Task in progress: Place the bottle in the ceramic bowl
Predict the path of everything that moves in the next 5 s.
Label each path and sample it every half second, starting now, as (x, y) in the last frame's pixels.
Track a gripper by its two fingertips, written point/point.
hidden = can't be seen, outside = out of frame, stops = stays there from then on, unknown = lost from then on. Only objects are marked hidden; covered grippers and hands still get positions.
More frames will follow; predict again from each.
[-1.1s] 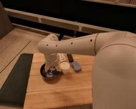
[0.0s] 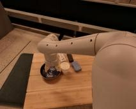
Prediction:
robot's right gripper: (47, 72)/(61, 70) (47, 72)/(61, 70) (47, 68)/(60, 66) (53, 59)/(65, 57) (54, 59)/(66, 57) (63, 54)/(74, 53) (64, 52)/(75, 52) (62, 52)/(72, 51) (55, 53)/(64, 51) (57, 55)/(66, 52) (58, 55)/(66, 52)

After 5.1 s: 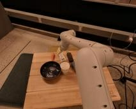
small white labeled bottle: (62, 56) (62, 56) (60, 57) (59, 57) (54, 56) (50, 54) (46, 54) (46, 60) (47, 63) (47, 64) (47, 66)
robot's right gripper: (57, 55)/(66, 52) (56, 57)/(64, 53) (56, 59)/(64, 56) (56, 59)/(61, 57) (60, 52)/(60, 52) (50, 52)/(50, 51) (45, 57)/(46, 57) (46, 63)/(47, 62) (46, 63)/(47, 62) (47, 64)/(48, 64) (46, 68)/(47, 67)

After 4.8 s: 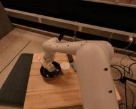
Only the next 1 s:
small white labeled bottle: (48, 65) (46, 68) (47, 69)
robot's right gripper: (46, 66)/(47, 66) (44, 71)/(48, 67) (42, 74)/(52, 65)

